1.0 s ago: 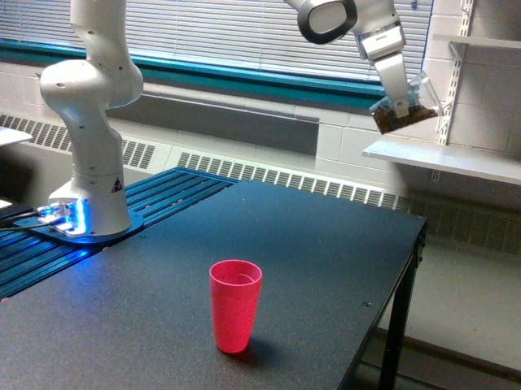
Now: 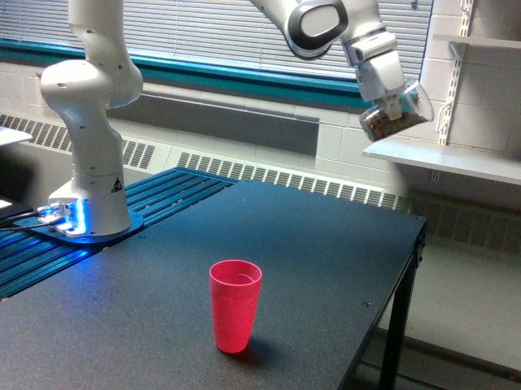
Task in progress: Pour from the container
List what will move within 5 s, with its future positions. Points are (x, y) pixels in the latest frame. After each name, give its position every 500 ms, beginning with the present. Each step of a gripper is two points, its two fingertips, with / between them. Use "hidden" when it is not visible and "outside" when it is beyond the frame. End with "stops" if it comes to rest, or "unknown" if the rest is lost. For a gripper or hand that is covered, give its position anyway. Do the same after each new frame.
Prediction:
clear container of almonds: (397, 111) (370, 126) (329, 140) (285, 158) (242, 176) (211, 193) (198, 205) (193, 211) (196, 219) (200, 219) (202, 219)
gripper: (389, 118)/(388, 118) (367, 132)/(366, 132) (326, 146)/(327, 146) (278, 163)/(280, 163) (240, 181)/(242, 181) (210, 195)/(212, 195) (194, 206)/(197, 206) (188, 213)/(191, 213) (191, 219)/(194, 219) (196, 218)/(199, 218) (197, 216)/(200, 217)

